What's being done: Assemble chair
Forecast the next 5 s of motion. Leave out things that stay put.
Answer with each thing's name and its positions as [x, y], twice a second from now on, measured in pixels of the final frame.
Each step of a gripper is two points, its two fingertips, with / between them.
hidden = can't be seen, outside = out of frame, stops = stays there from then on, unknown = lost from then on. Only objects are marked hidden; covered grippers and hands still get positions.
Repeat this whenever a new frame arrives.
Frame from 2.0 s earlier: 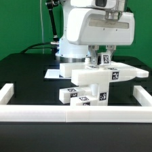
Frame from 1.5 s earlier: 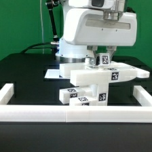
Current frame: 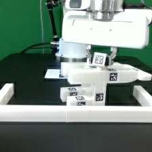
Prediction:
white cube nut with markers: [100, 59] [101, 61] [101, 61] [101, 61] [102, 61] [102, 61] [96, 62] [94, 62] [92, 62] [91, 62] [90, 62]
white chair assembly: [97, 82] [97, 82] [97, 82] [97, 82] [97, 82] [97, 82] [95, 82] [94, 83] stops
gripper: [95, 63]/[106, 65] [89, 61]/[115, 64] [88, 63]/[115, 64] [89, 63]/[111, 63] [90, 63]/[105, 62] [93, 63]/[101, 63] [88, 63]/[97, 63] [84, 63]/[96, 64] [84, 64]/[97, 65] [86, 64]/[98, 64] [88, 64]/[97, 64]

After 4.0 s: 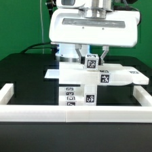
white cube nut with markers: [92, 62] [91, 62] [90, 62] [90, 62] [90, 62] [91, 63] [91, 63] [91, 63] [90, 62] [88, 62] [87, 63]
gripper: [84, 64]/[97, 65] [86, 64]/[98, 64] [88, 64]/[97, 64] [84, 64]/[107, 64] [80, 63]/[107, 63] [79, 63]/[106, 64] [78, 61]/[102, 63] [77, 61]/[99, 63] [83, 62]/[93, 63] [81, 63]/[93, 64] [82, 63]/[94, 64]

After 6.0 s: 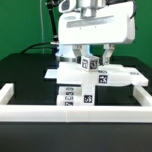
white cube nut with markers: [90, 63] [90, 63] [90, 63] [90, 63] [90, 63] [90, 63] [90, 63] [90, 63] [89, 64] [89, 64] [87, 64]
gripper: [84, 64]/[99, 64] [79, 63]/[106, 64] [78, 63]/[106, 64] [80, 59]/[107, 59] [79, 59]/[106, 59] [77, 60]/[105, 59] [75, 61]/[101, 59] [76, 61]/[95, 59] [80, 60]/[91, 59] [80, 60]/[92, 60] [81, 60]/[93, 61]

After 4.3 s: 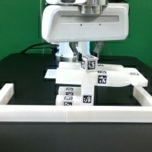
white cube nut with markers: [89, 64] [88, 64] [85, 64] stops
gripper: [80, 60]/[91, 59] [81, 60]/[93, 60] [82, 60]/[93, 61] [82, 59]/[94, 62] [75, 58]/[100, 61] [73, 60]/[101, 61] [74, 60]/[99, 59] [73, 61]/[97, 60] [80, 60]/[90, 60] [79, 60]/[91, 60] [80, 60]/[92, 61]

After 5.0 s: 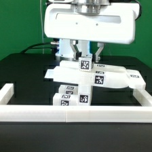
gripper: [80, 60]/[92, 61] [81, 59]/[91, 61] [83, 60]/[88, 62] [80, 59]/[93, 63] [74, 60]/[98, 62] [71, 61]/[99, 62] [72, 61]/[96, 61] [78, 61]/[90, 61] [77, 61]/[89, 62] [80, 61]/[90, 62] [84, 61]/[90, 63]

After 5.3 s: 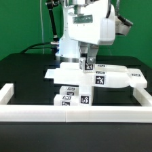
gripper: [85, 61]/[90, 63] [85, 60]/[96, 64] [81, 60]/[102, 63] [77, 62]/[103, 63] [75, 61]/[103, 62] [79, 62]/[96, 62] [81, 62]/[93, 62] [81, 61]/[93, 62] [76, 61]/[98, 63] [75, 61]/[102, 63] [72, 62]/[100, 62]

